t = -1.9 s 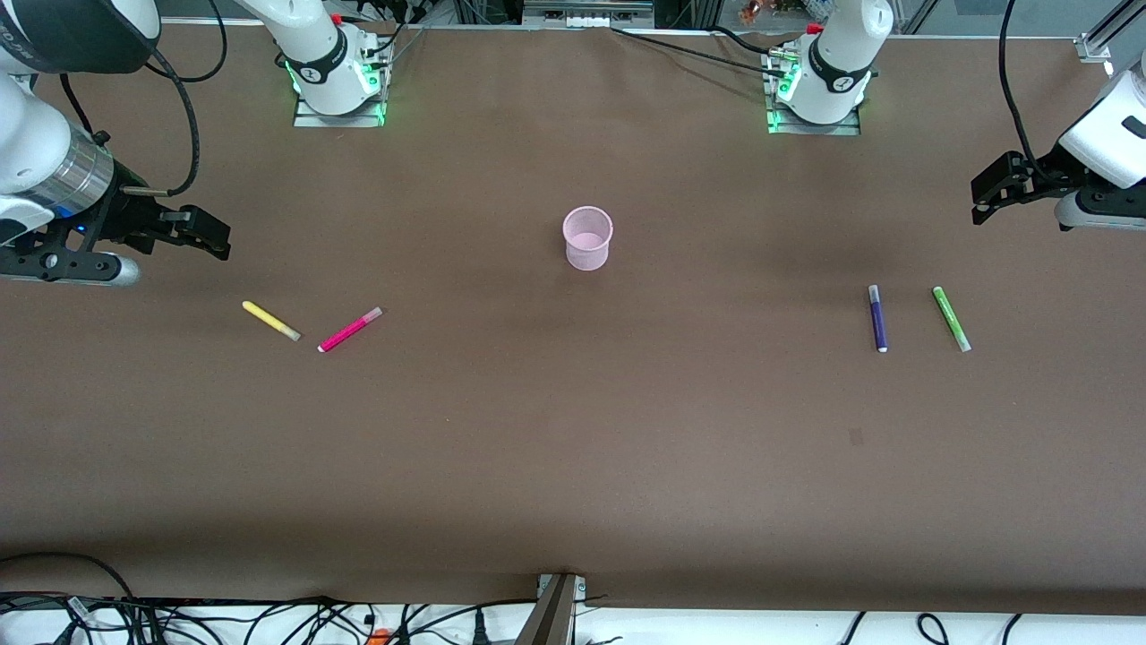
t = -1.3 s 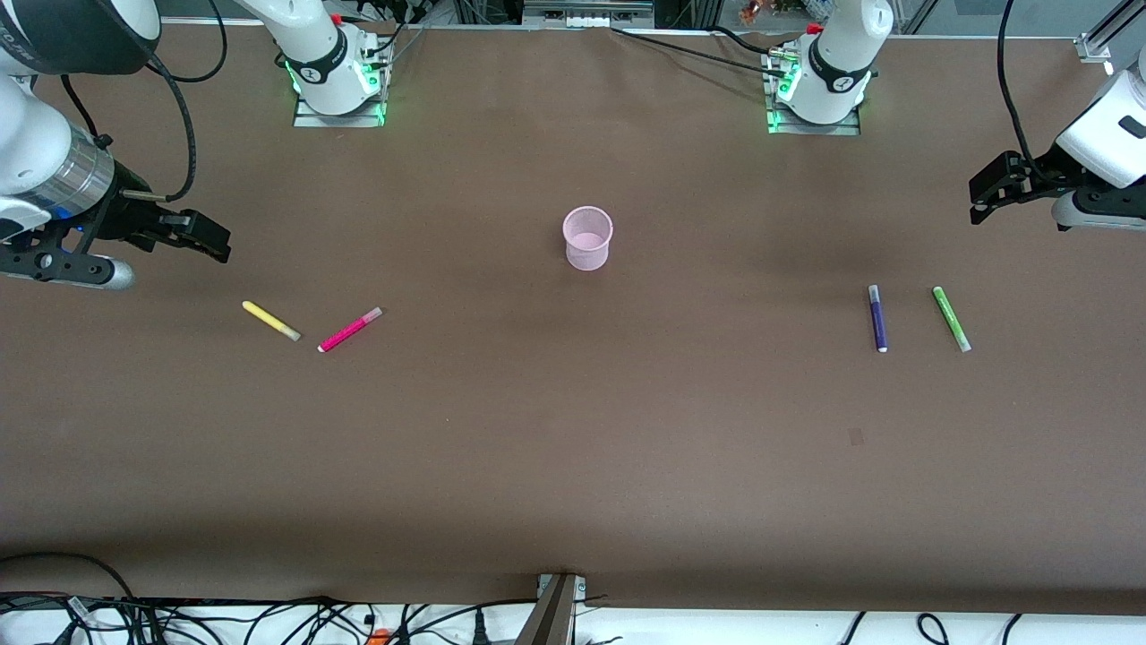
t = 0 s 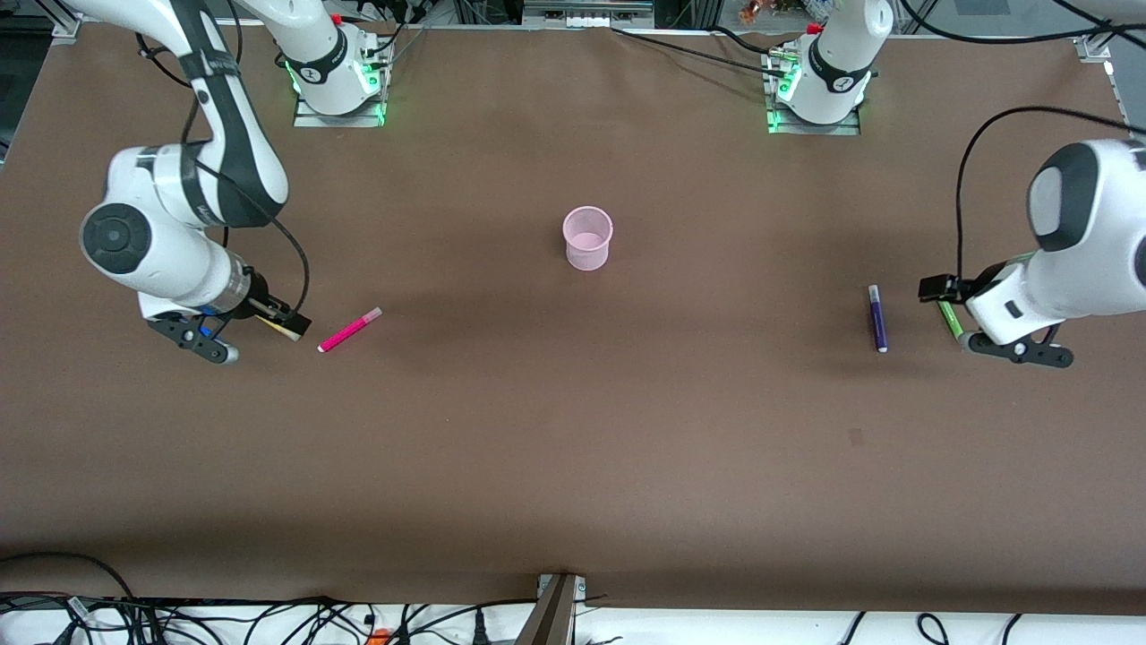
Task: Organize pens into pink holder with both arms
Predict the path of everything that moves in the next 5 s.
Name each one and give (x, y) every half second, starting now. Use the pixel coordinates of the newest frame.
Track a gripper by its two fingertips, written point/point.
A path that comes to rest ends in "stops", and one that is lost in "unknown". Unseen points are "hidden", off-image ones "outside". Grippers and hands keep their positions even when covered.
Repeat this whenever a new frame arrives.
pink pen: (349, 330) (349, 330) (349, 330) (351, 330) (354, 331) (362, 326) (389, 308) (391, 304) stops
purple pen: (877, 319) (877, 319) (877, 319) (877, 319) (875, 316) (848, 299) (763, 271) (701, 252) (627, 231) (580, 215) (581, 220)
robot's left gripper: (922, 296)/(979, 307) (888, 320)/(937, 334) (869, 329)/(914, 343) (864, 334)/(900, 345) (875, 340)/(883, 342) (833, 322)/(841, 326) (751, 297)/(757, 304) (728, 279)/(728, 289) (608, 229)/(605, 240) (559, 201)/(556, 210) (564, 199)/(561, 211)
robot's right gripper: (259, 300)/(302, 325) (283, 318)/(315, 342) (298, 337)/(324, 364) (315, 341)/(338, 368) (326, 354)/(331, 360) (332, 349)/(338, 355) (358, 330)/(364, 336) (353, 327)/(359, 334) stops

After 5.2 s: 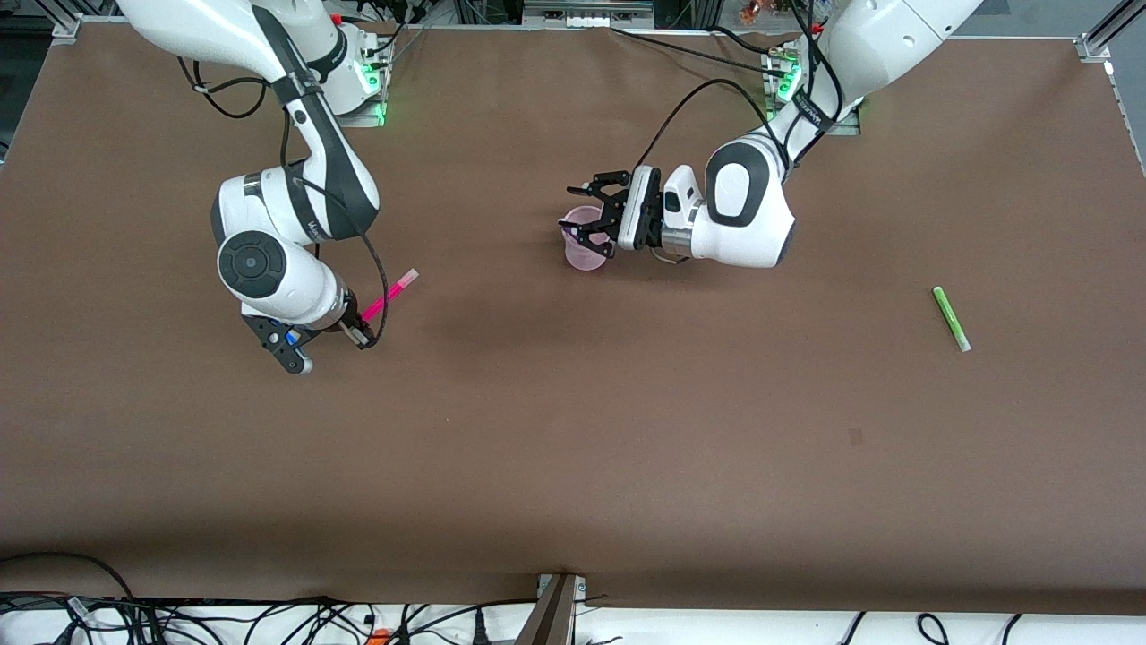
pink pen: (389, 297) (400, 283) (443, 254) (488, 245) (532, 236) (550, 234) (560, 234) (571, 233) (575, 231) (579, 233) (582, 238)
robot's left gripper: (567, 192)/(560, 220) (580, 190)/(575, 244) (641, 235)/(649, 285) (753, 287)/(775, 334) (864, 272)/(900, 316) (896, 258)/(955, 296) (941, 248)/(1017, 259) (963, 259)/(1035, 264) (955, 248)/(1026, 253) (948, 246)/(1018, 251) (939, 244)/(1010, 251)
robot's right gripper: (356, 320)/(362, 327) (364, 308)/(370, 315) (403, 276)/(409, 285) (468, 253)/(473, 262) (513, 258)/(519, 265) (528, 240)/(534, 248) (528, 250)/(534, 257) (538, 243)/(544, 250) (544, 241)/(550, 248) (550, 235)/(556, 243) (545, 228)/(568, 253)

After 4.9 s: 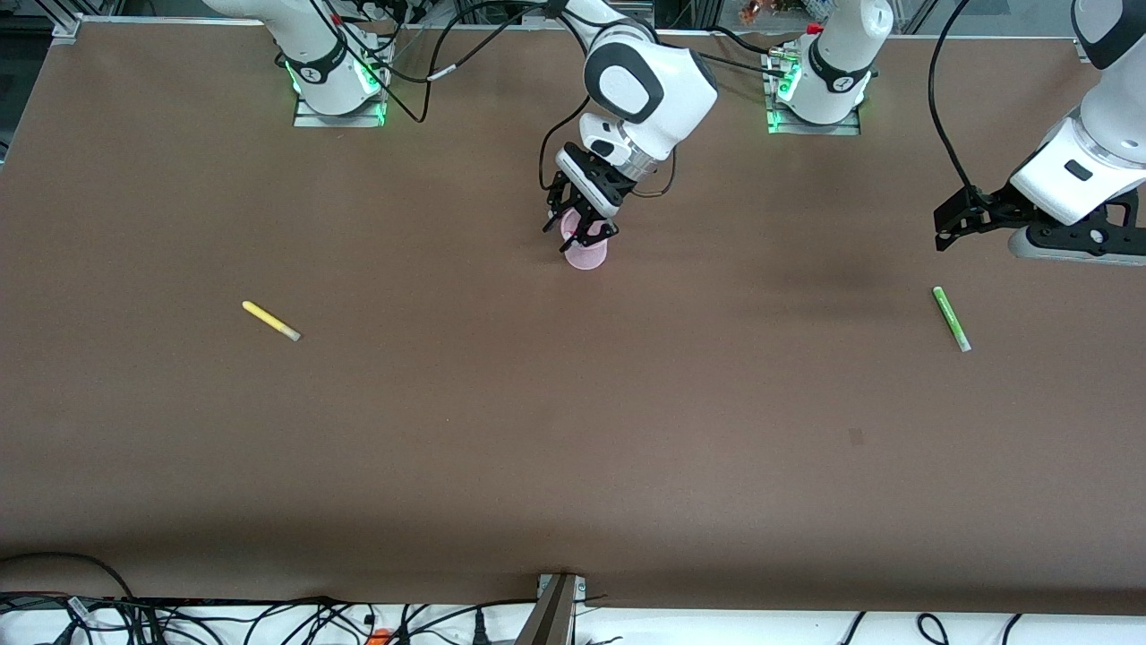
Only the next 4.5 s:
robot's right gripper: (547, 231)/(561, 248) (519, 206)/(562, 245) (380, 212)/(442, 245) (236, 231)/(309, 246) (183, 246)/(255, 249) (177, 250)/(249, 253) (156, 258)/(230, 260) (157, 258)/(228, 258) (153, 251)/(224, 252) (152, 250)/(222, 251)

